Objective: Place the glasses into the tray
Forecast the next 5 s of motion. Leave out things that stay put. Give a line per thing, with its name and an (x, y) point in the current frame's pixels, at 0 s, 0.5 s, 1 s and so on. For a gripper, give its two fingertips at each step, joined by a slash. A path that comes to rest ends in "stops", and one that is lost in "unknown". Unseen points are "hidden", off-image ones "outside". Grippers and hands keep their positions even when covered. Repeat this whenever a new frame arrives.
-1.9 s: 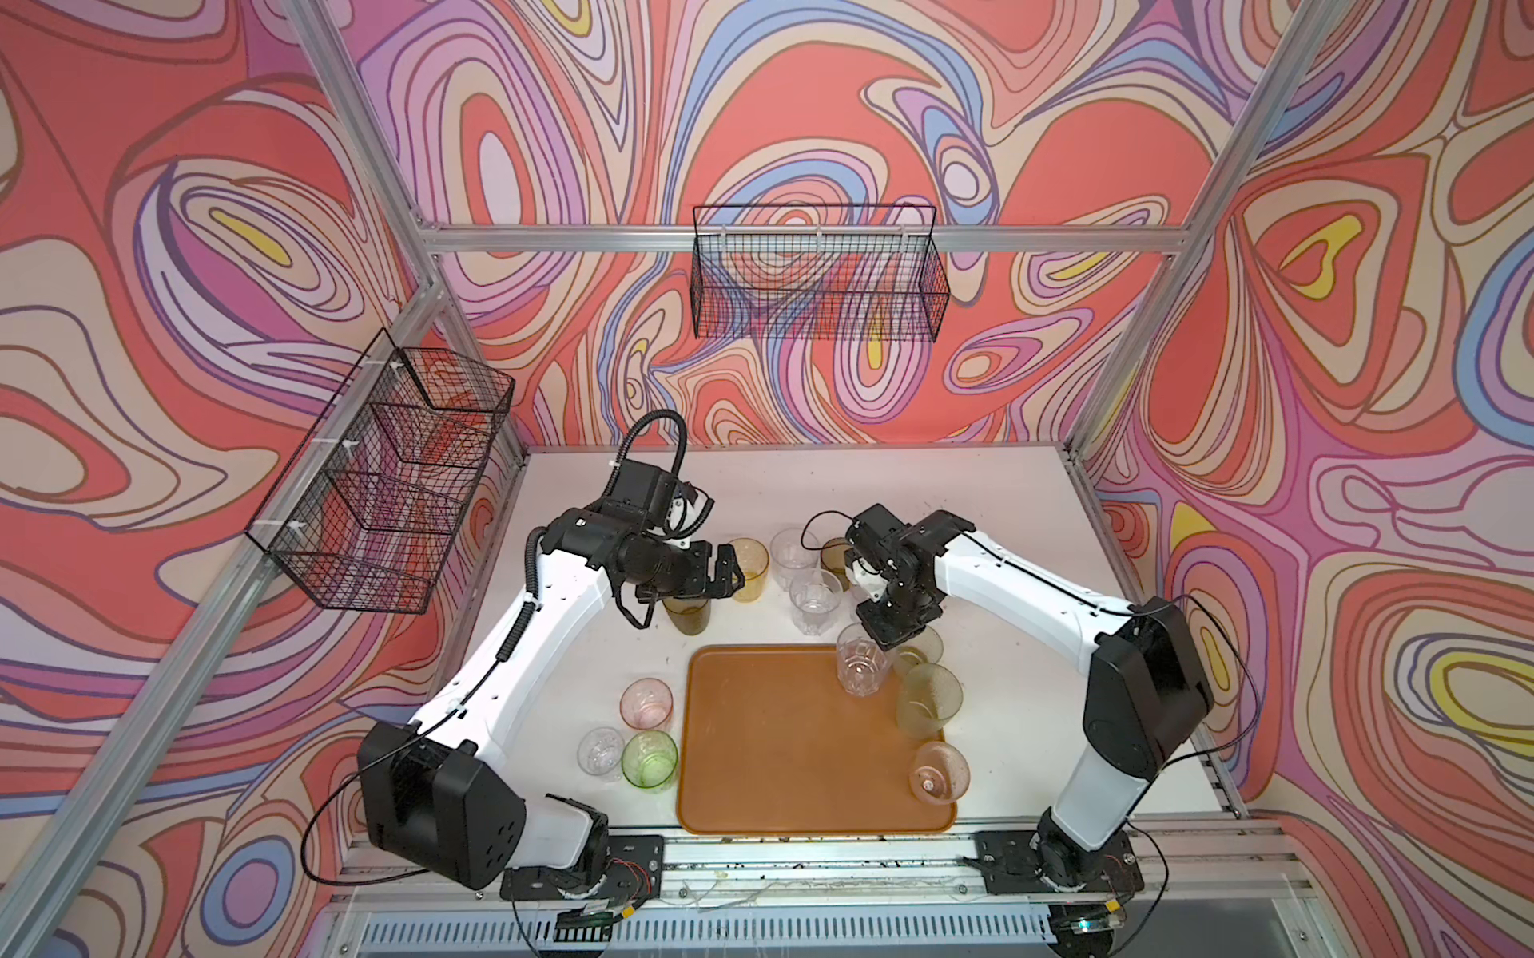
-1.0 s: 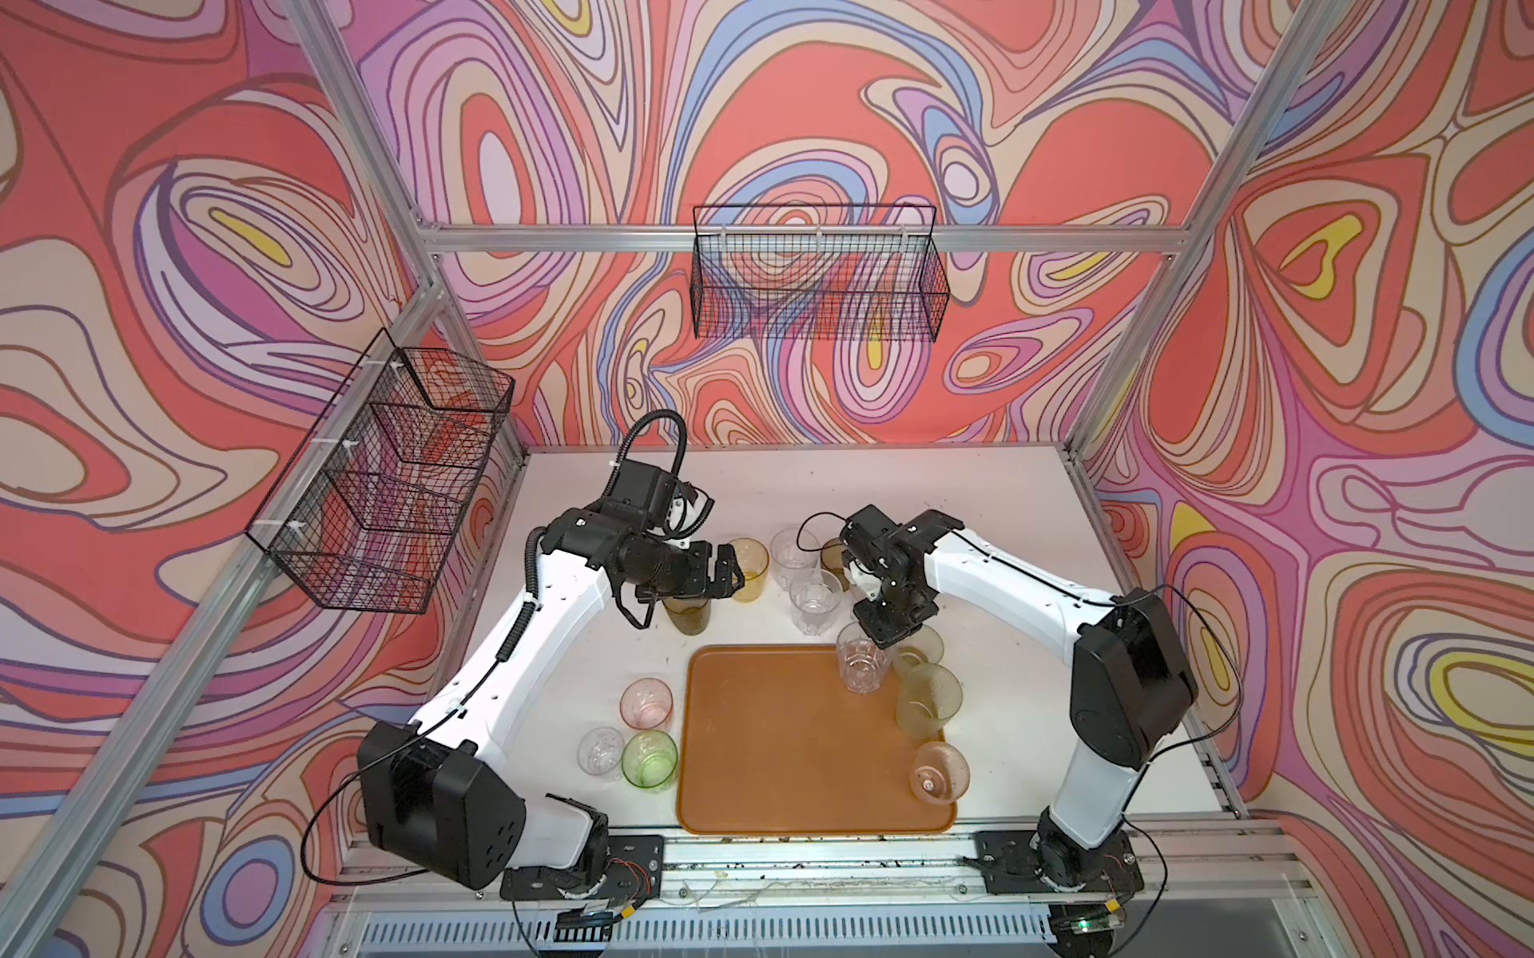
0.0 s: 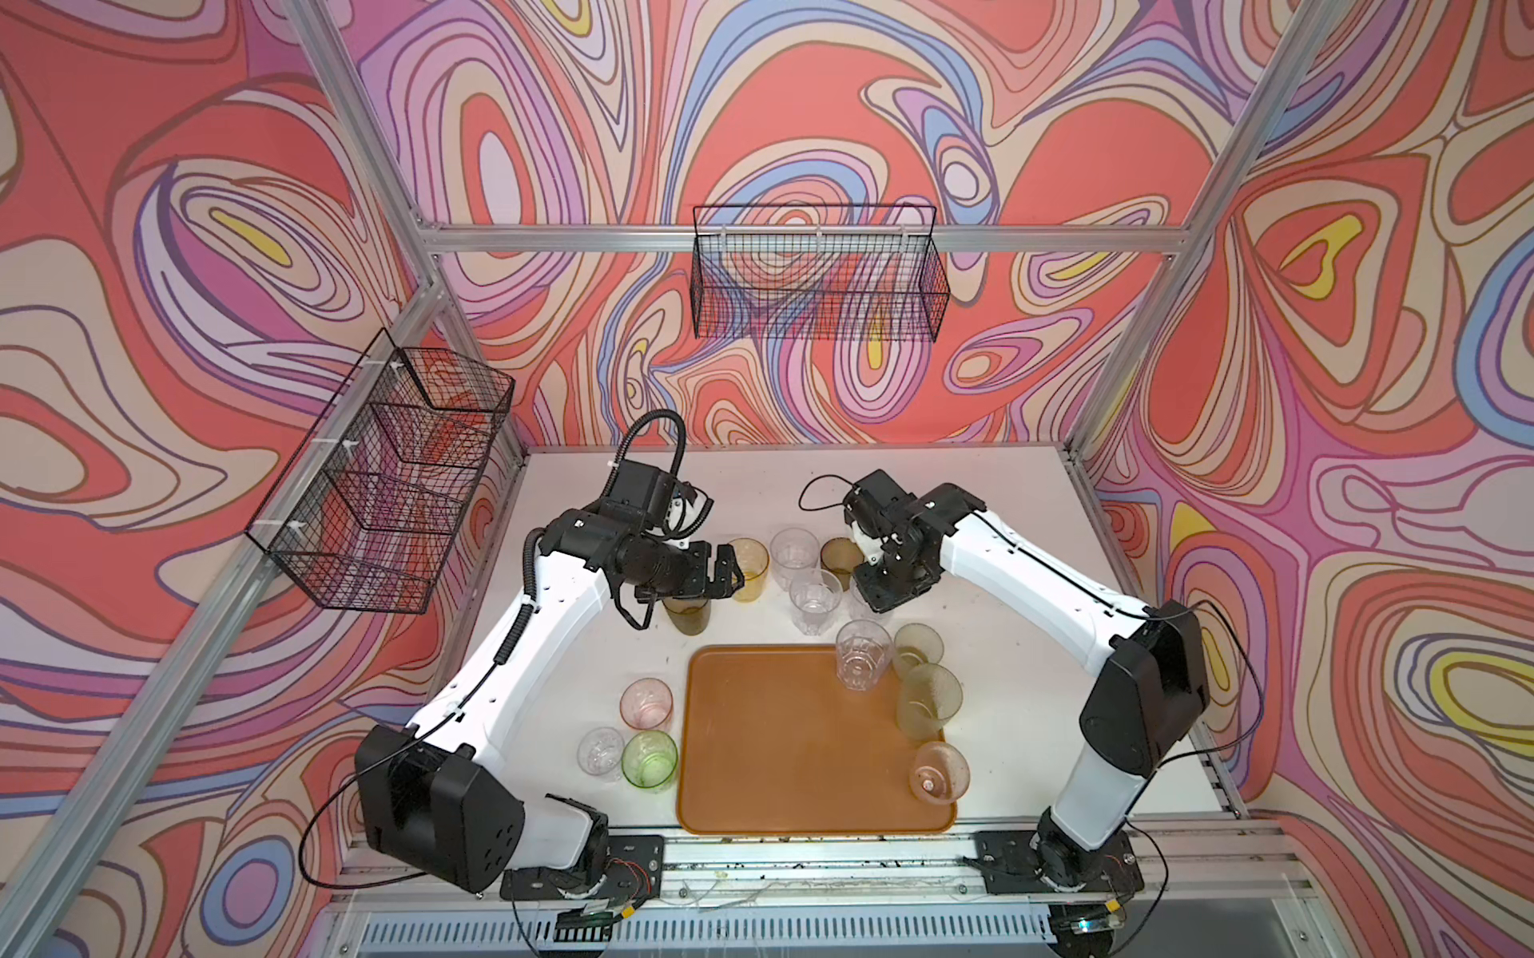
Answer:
clear glass: (875, 594) (875, 594) (875, 594) (875, 594) (876, 594) (883, 591) (890, 584) (899, 578) (897, 588) (887, 616) (868, 654)
robot's right gripper: (873, 602)/(890, 594) (893, 573)/(912, 570) (892, 581)/(905, 580) (894, 585)/(899, 584) (899, 584)/(899, 584) (909, 582)/(909, 582) (915, 571)/(915, 571) (930, 564)/(930, 564) (930, 568)/(930, 568) (913, 596)/(913, 596) (894, 631)/(894, 631)

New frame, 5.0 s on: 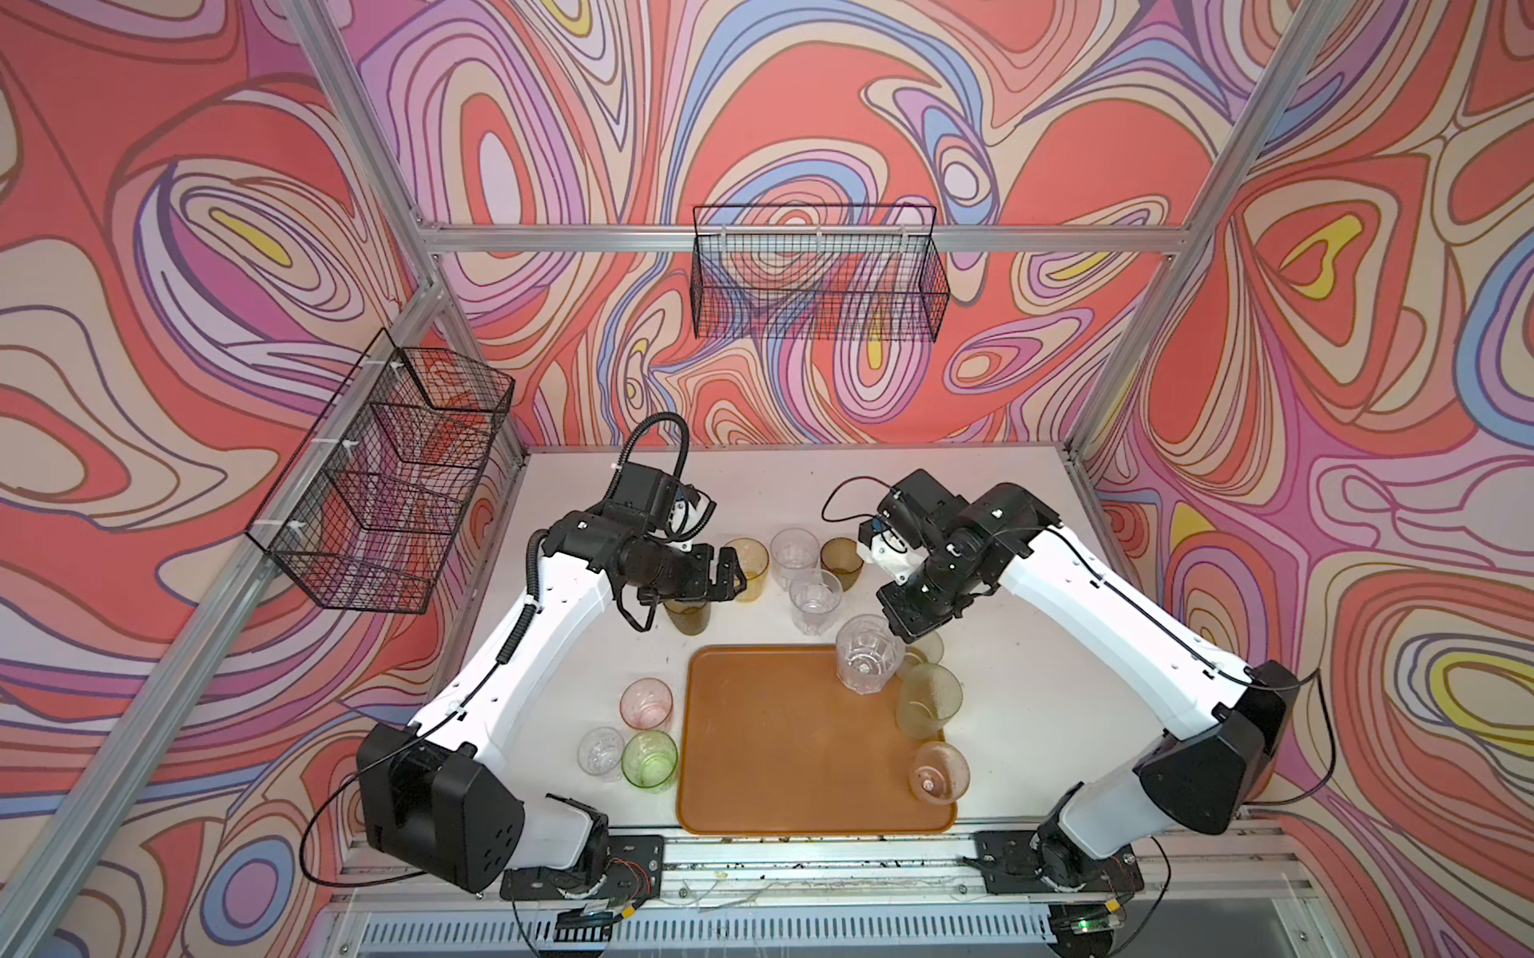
clear glass: (868, 654) (860, 687) (862, 695) stops
robot's right gripper: (894, 631)/(894, 631) (884, 661)/(884, 661) (885, 672)/(885, 672) (885, 672)/(885, 672) (885, 676)/(885, 676) (884, 679)/(884, 679) (883, 683)/(883, 683) (882, 685)/(882, 685) (883, 684)/(885, 683) (879, 673)/(885, 668) (852, 622)/(866, 613)

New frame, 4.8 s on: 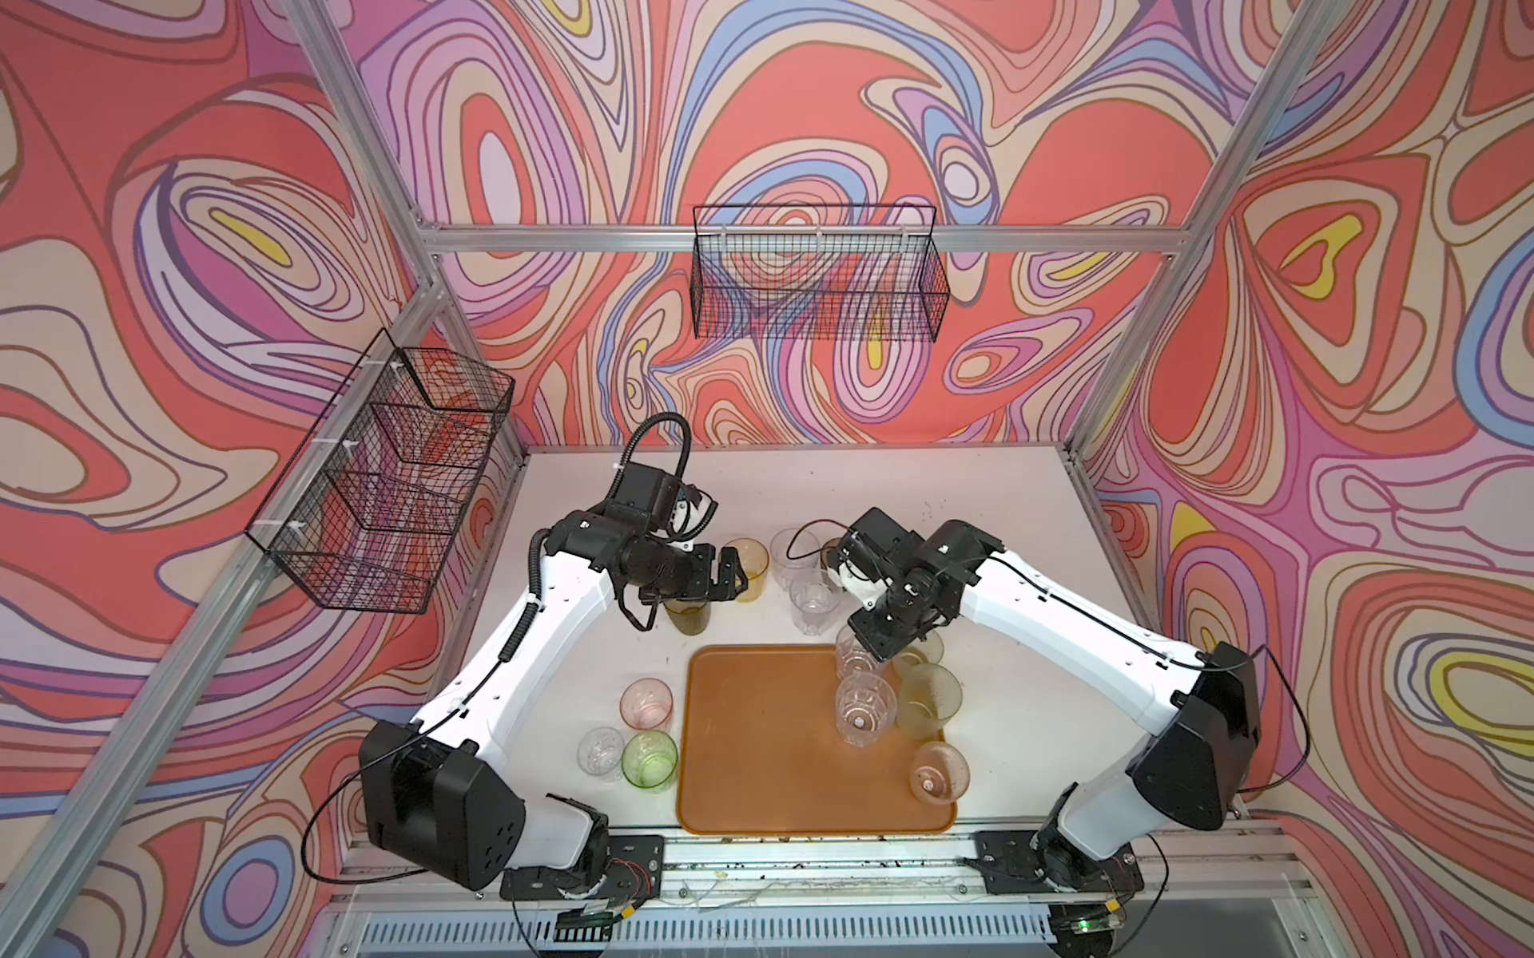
clear glass: (815, 601) (815, 601) (815, 601) (815, 601) (815, 601) (815, 601) (815, 601) (818, 598) (829, 591) (847, 583) (855, 606)
robot's right gripper: (867, 645)/(878, 637) (835, 601)/(851, 592) (841, 586)/(857, 581) (835, 587)/(848, 584) (832, 590)/(841, 588) (833, 590)/(838, 589) (836, 588)/(836, 588) (841, 585)/(841, 585) (855, 573)/(855, 573) (880, 568)/(880, 568) (894, 587)/(894, 587)

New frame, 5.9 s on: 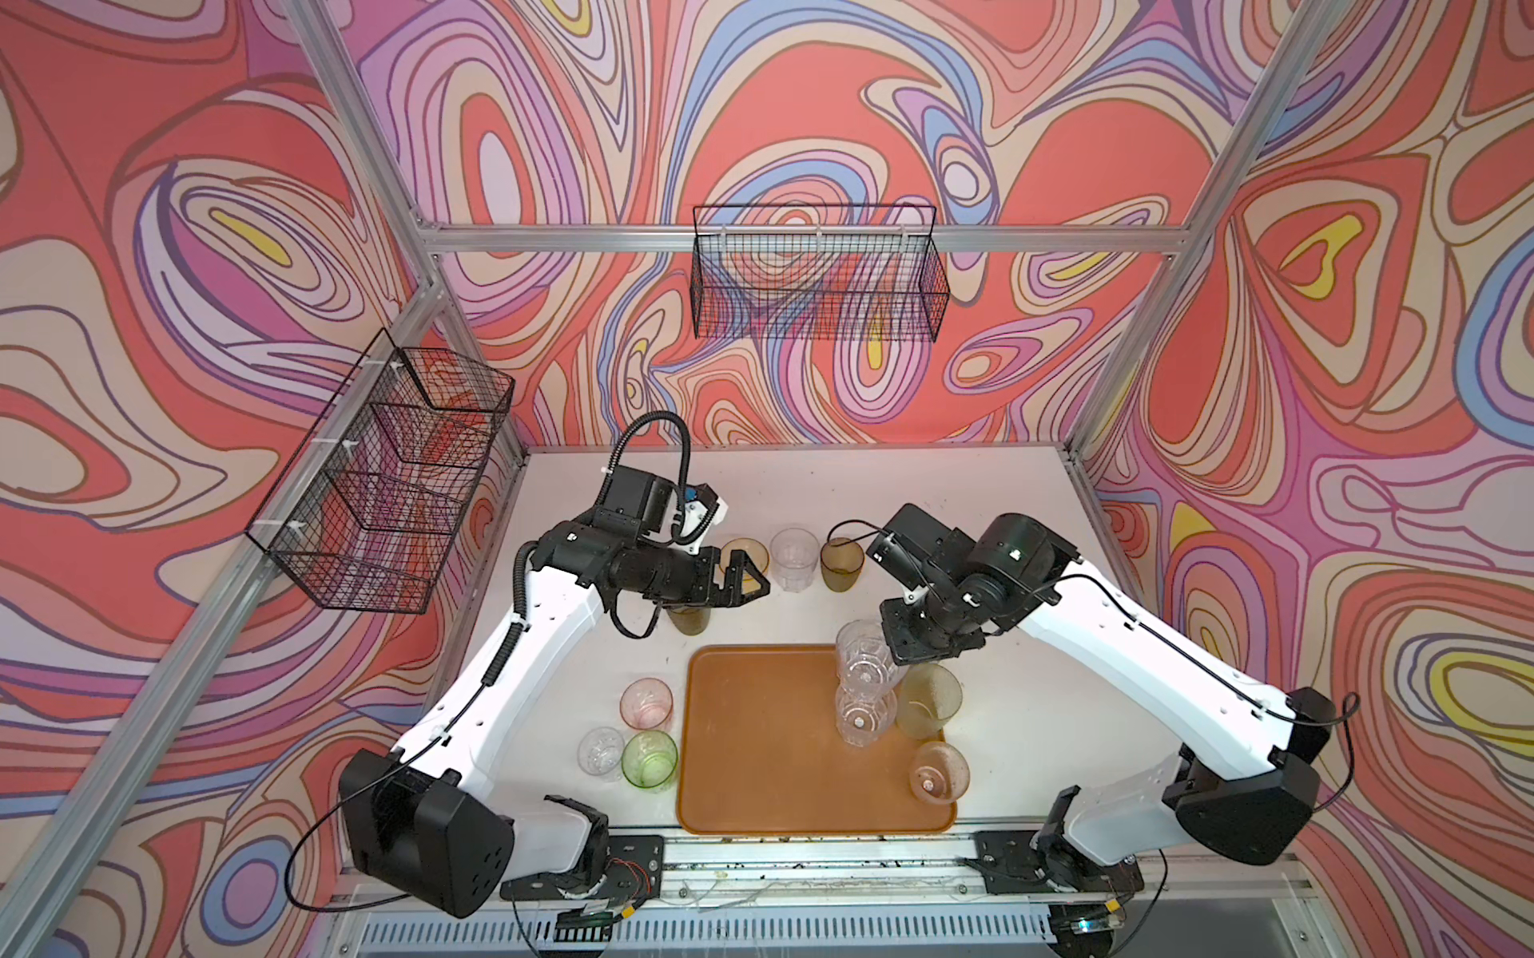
clear glass: (865, 661) (865, 707) (864, 746) (869, 771) (874, 781) stops
robot's right gripper: (904, 648)/(904, 648) (905, 690)/(905, 690) (897, 732)/(897, 732) (900, 754)/(900, 754) (903, 766)/(903, 766) (899, 766)/(899, 766) (900, 767)/(900, 767) (902, 766)/(903, 765) (901, 760)/(906, 757) (895, 726)/(913, 720) (908, 673)/(934, 669)

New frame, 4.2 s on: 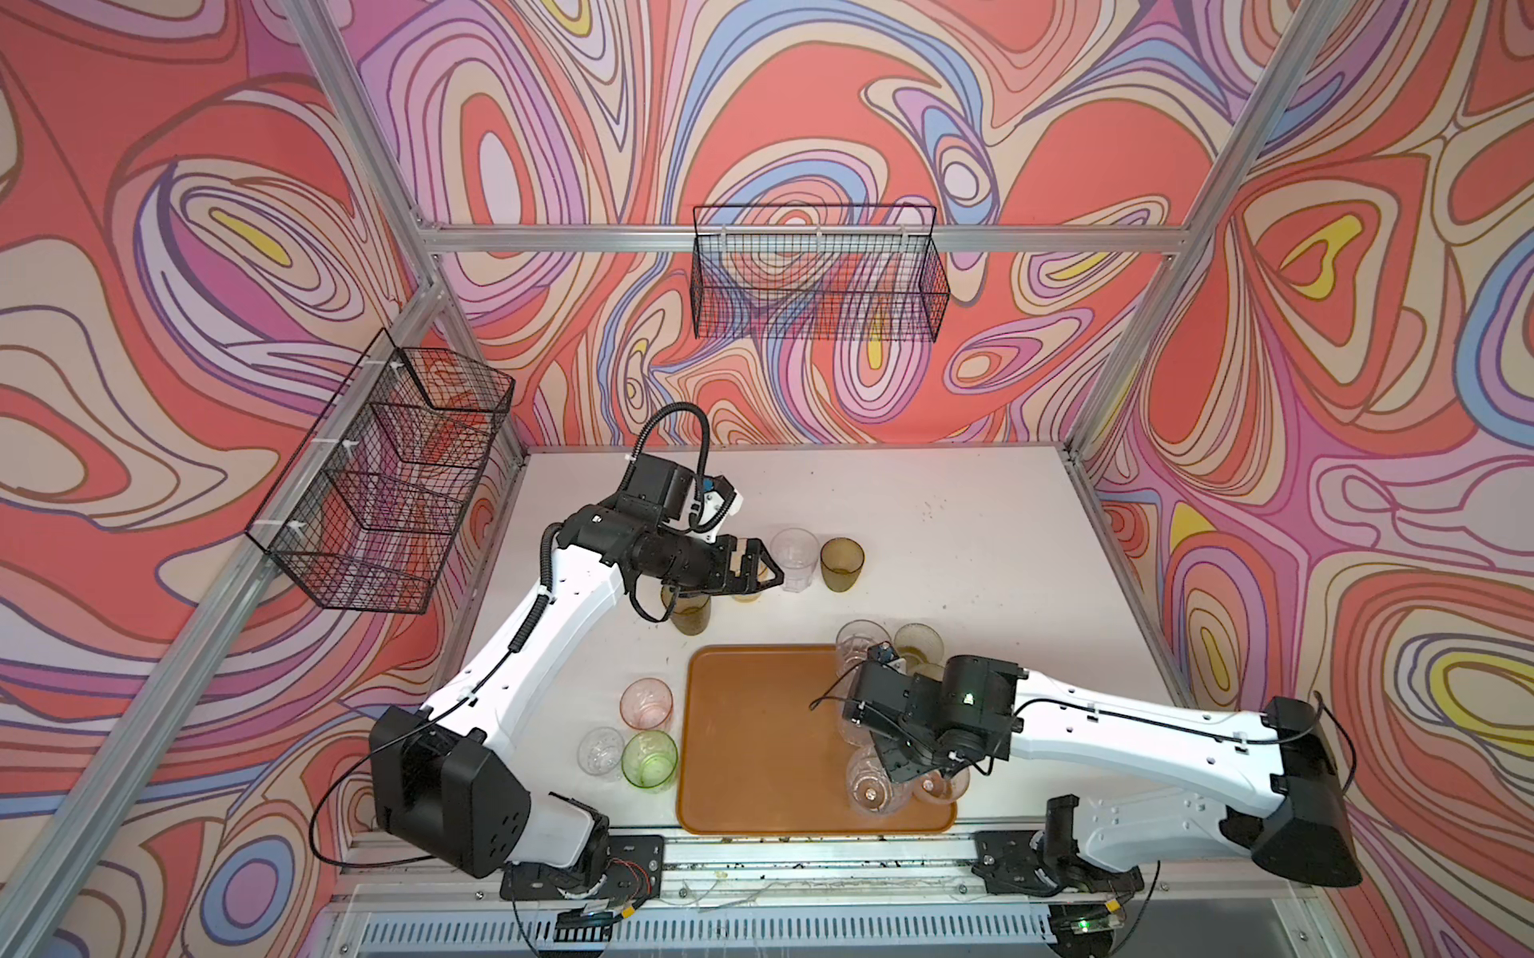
robot's left gripper: (734, 584)/(782, 579) (721, 579)/(772, 575) (681, 576)/(737, 570) (645, 588)/(694, 581) (647, 598)/(682, 593) (652, 600)/(678, 597) (660, 596)/(671, 595) (662, 597)/(666, 596) (659, 596)/(661, 596) (660, 593)/(662, 593) (682, 597)/(685, 597)
robot's right gripper: (896, 751)/(908, 746) (895, 708)/(919, 701) (912, 658)/(939, 654) (909, 639)/(935, 635) (899, 636)/(925, 631) (902, 636)/(932, 631) stops

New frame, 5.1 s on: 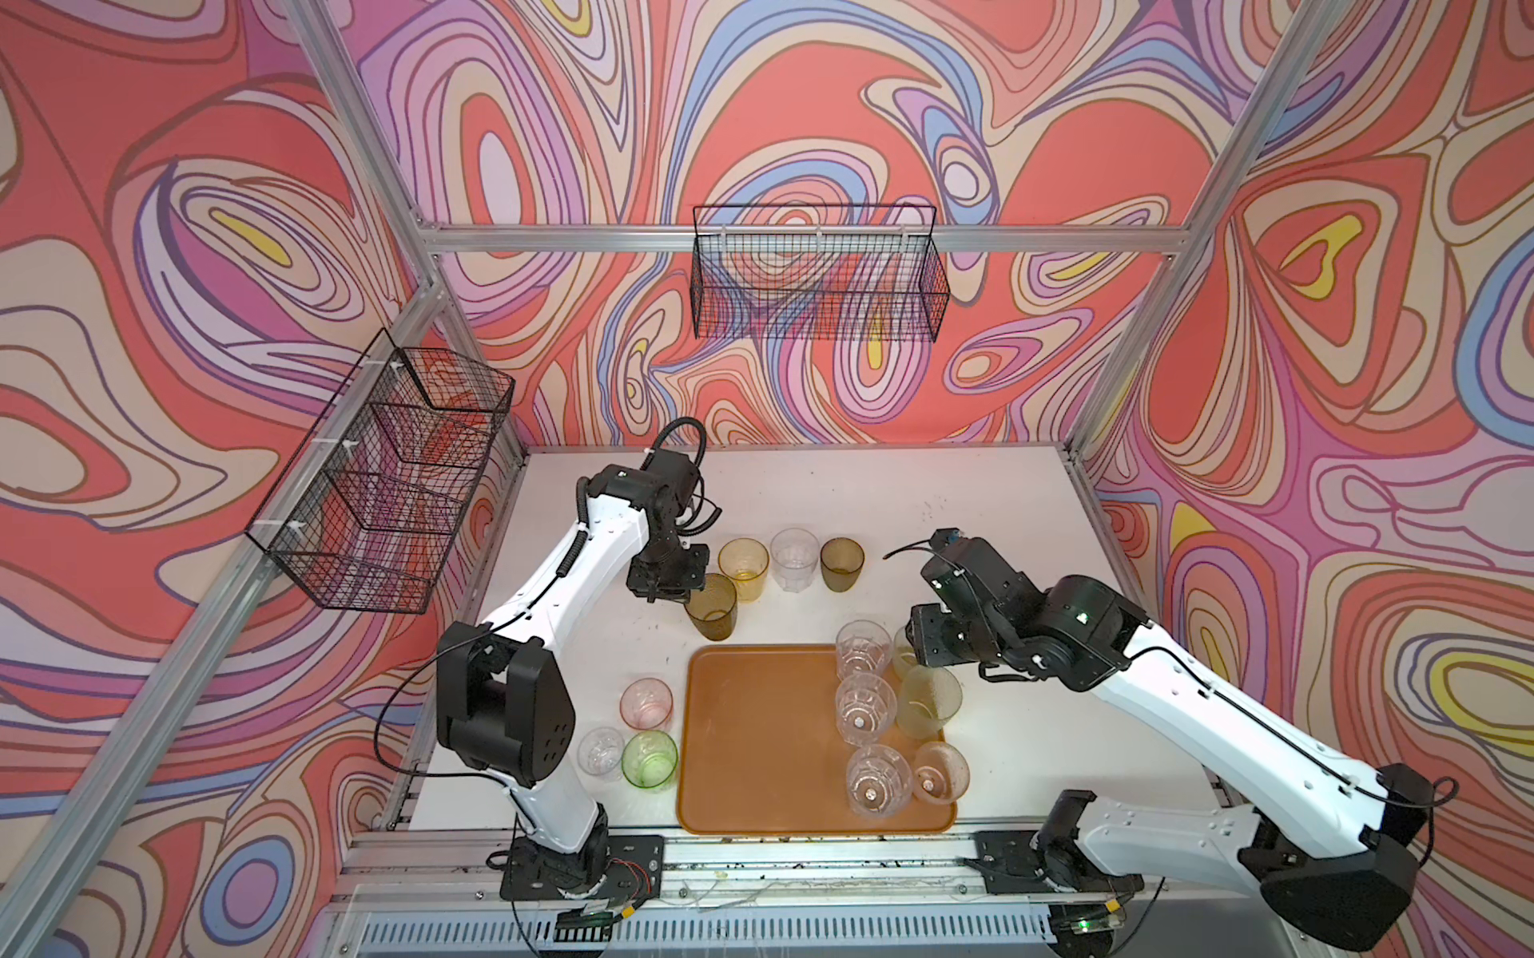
olive-brown glass: (712, 608) (733, 623) (762, 639) (784, 651) (799, 650) stops
robot's left gripper: (687, 600)/(689, 600) (710, 612)/(712, 613) (739, 630)/(741, 630) (762, 640)/(764, 640) (777, 637)/(779, 637) (782, 638)/(785, 639) (784, 637)/(787, 638) (780, 636)/(796, 640) (785, 607)/(804, 612) (742, 569)/(763, 571) (706, 553)/(729, 552)

